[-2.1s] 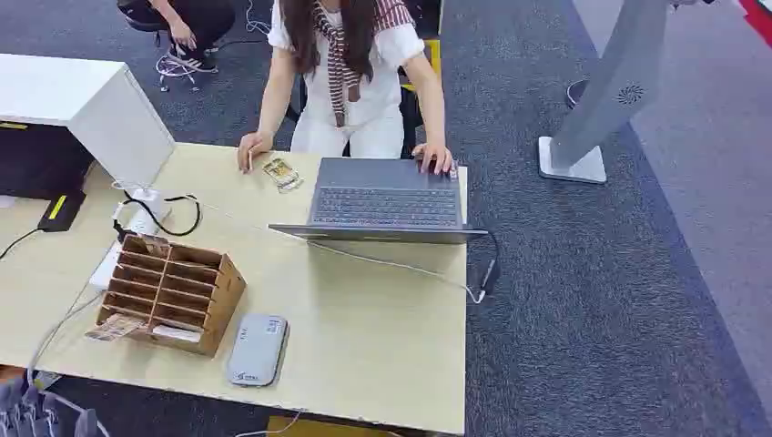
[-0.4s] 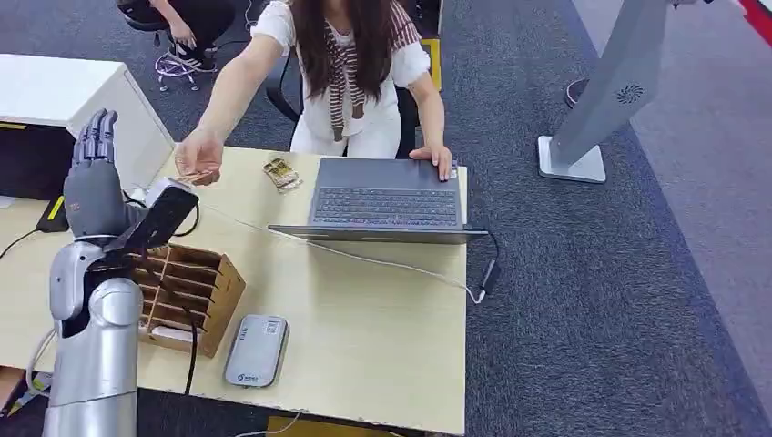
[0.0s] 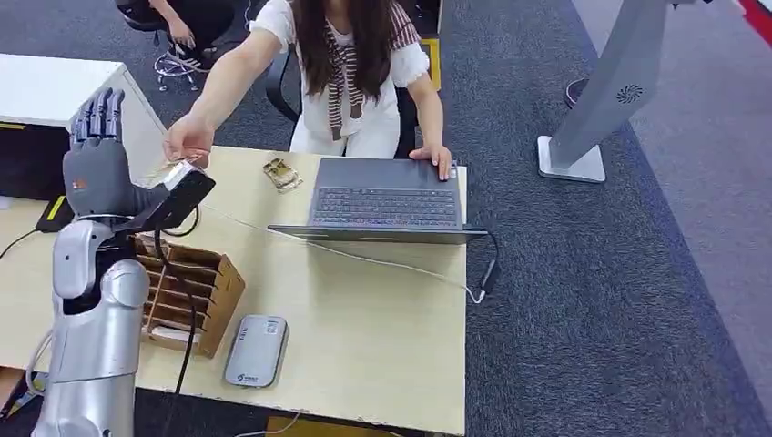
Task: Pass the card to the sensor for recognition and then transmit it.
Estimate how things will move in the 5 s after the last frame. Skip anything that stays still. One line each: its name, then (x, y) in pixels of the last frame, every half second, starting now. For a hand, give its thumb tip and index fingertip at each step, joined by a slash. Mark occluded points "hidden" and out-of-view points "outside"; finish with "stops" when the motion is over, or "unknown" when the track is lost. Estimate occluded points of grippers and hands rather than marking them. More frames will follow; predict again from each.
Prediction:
yellow printed card: (183, 159) (171, 142) (180, 156) (217, 258) (241, 295) (245, 320) (244, 335) (244, 327) (233, 267) (204, 151) (222, 132)
robot hand: (164, 187)/(119, 91) (162, 147)/(159, 136) (180, 163)/(177, 151) (222, 261)/(222, 250) (241, 299)/(243, 287) (245, 325)/(247, 311) (244, 340)/(247, 324) (244, 332)/(247, 317) (232, 272)/(233, 258) (199, 156)/(199, 141) (194, 141)/(183, 101)
human hand on the left: (175, 153)/(188, 161) (165, 135)/(180, 145) (166, 130)/(187, 158) (393, 141)/(402, 155) (395, 152)/(403, 167) (396, 155)/(404, 168) (396, 155)/(403, 167) (396, 155)/(401, 167) (342, 145)/(349, 170) (205, 122)/(221, 176) (211, 116)/(219, 135)

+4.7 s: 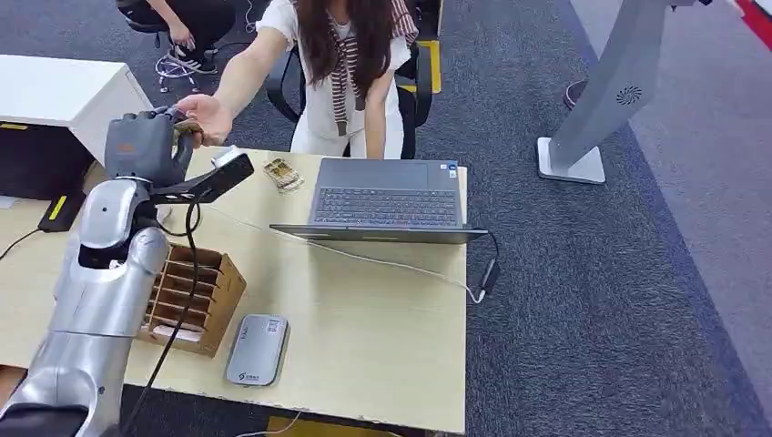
yellow printed card: (189, 127) (244, 136) (270, 165) (274, 171) stops
pinkish brown printed card: hidden hidden hidden hidden hidden hidden (117, 326) (118, 323) (117, 280) (116, 227) (147, 133)
robot hand: (186, 134)/(182, 117) (200, 145)/(183, 90) (228, 198)/(202, 122) (200, 310)/(178, 244) (170, 335)/(152, 281) (142, 336)/(127, 293) (114, 337)/(103, 304) (104, 330)/(103, 314) (102, 285)/(105, 273) (101, 231)/(105, 218) (125, 136)/(124, 122)
human hand on the left: (179, 109)/(188, 135) (233, 121)/(239, 134) (265, 150)/(259, 159) (362, 151)/(359, 166) (387, 151)/(387, 169) (391, 152)/(391, 171) (394, 153)/(395, 173) (394, 153)/(397, 173) (378, 146)/(378, 168) (358, 138)/(353, 162) (133, 122)/(135, 165)

